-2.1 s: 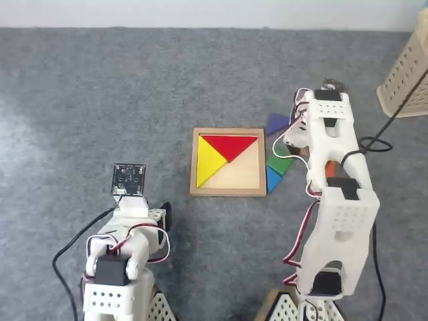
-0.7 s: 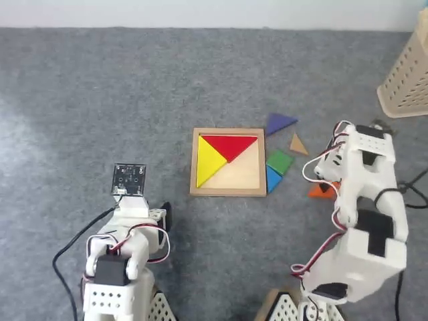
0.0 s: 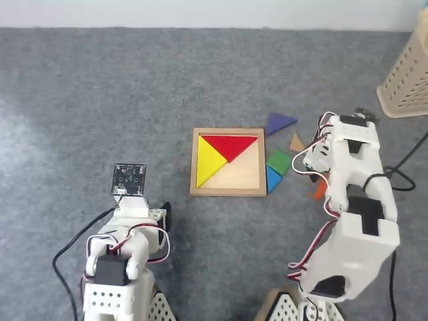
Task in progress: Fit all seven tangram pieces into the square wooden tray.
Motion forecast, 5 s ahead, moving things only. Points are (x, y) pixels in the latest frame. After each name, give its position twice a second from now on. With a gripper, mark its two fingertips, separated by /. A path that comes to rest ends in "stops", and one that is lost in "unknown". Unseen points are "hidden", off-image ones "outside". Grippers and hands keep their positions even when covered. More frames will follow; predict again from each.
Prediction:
orange parallelogram: (326, 181) (325, 178) (322, 178) (324, 180) (328, 183) (328, 183) (325, 181) (319, 177) (316, 175) (311, 177) (299, 180)
right gripper: (315, 179)/(334, 186) (316, 168)/(334, 177) (312, 169)/(330, 177) (315, 173)/(333, 180) (320, 178)/(336, 184) (323, 177)/(337, 185) (319, 175)/(334, 183) (310, 172)/(326, 179) (303, 173)/(322, 177) (300, 174)/(319, 177) (290, 180)/(307, 178)

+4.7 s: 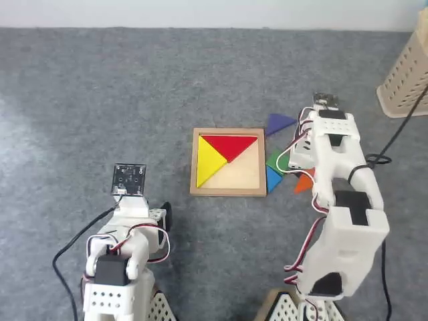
orange parallelogram: (309, 177) (292, 183) (286, 203) (304, 195) (302, 193) (302, 194) (301, 196) (271, 171) (258, 163) (251, 159) (249, 158)
small blue triangle: (272, 179) (272, 179) (267, 201) stops
right gripper: (300, 175)/(318, 177) (283, 184)/(300, 179) (278, 205)/(294, 197) (296, 195)/(312, 189) (294, 193)/(310, 187) (293, 199)/(310, 193) (294, 197)/(310, 191) (265, 171)/(281, 166) (251, 162)/(268, 159) (243, 158)/(260, 157) (242, 157)/(259, 156)

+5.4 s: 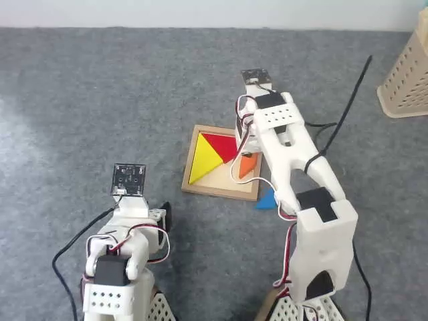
right gripper: (245, 156)/(261, 154) (245, 158)/(262, 156) (249, 142)/(267, 140) (281, 178)/(298, 174) (286, 173)/(304, 169) (278, 167)/(295, 162) (269, 161)/(285, 156) (264, 164)/(279, 159) (261, 172)/(274, 167) (258, 177)/(270, 171) (260, 175)/(273, 170)

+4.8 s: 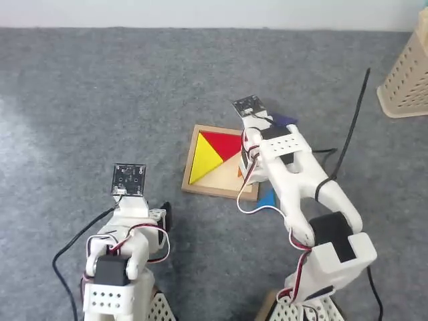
orange parallelogram: (247, 158) (251, 152) (255, 147) stops
small tan triangle: hidden hidden hidden hidden (298, 145) (298, 145) (298, 145) (299, 146) (298, 146) (270, 150) (242, 155)
square wooden tray: (223, 162) (229, 160) (235, 158) stops
right gripper: (257, 179)/(270, 173) (265, 170)/(277, 166) (272, 161)/(284, 158) (280, 149)/(294, 146) (287, 140)/(305, 137) (288, 143)/(307, 140) (289, 144)/(308, 141) (290, 145)/(307, 142) (291, 142)/(305, 140) (261, 146)/(275, 142) (231, 152)/(246, 146)

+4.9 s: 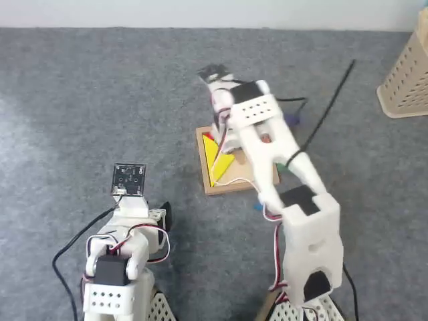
small tan triangle: (242, 154) (241, 160) (244, 163) (246, 165) (246, 165) (245, 166) hidden hidden hidden hidden (245, 145)
right gripper: (231, 151)/(245, 145) (229, 155)/(246, 149) (232, 148)/(250, 141) (240, 152)/(256, 147) (249, 165)/(262, 160) (254, 167)/(265, 162) (249, 170)/(258, 166) (245, 170)/(254, 166) (246, 163)/(255, 159) (256, 156)/(266, 153) (272, 153)/(285, 150)

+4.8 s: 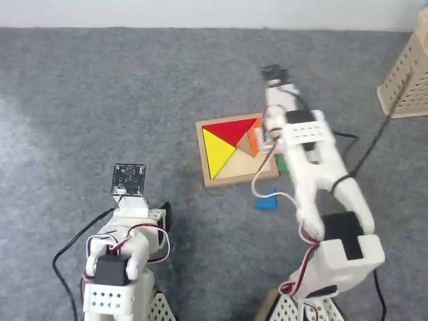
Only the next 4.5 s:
green square: (288, 162) (288, 162) (289, 166) (294, 175) (298, 181) (296, 181) (295, 179) (278, 167) (263, 167) (248, 167)
right gripper: (269, 152)/(280, 150) (276, 153)/(292, 151) (281, 158)/(299, 156) (286, 169)/(306, 167) (287, 177)/(308, 175) (284, 181)/(306, 178) (285, 176)/(305, 174) (268, 165)/(287, 161) (251, 167)/(270, 158) (235, 168)/(252, 156)

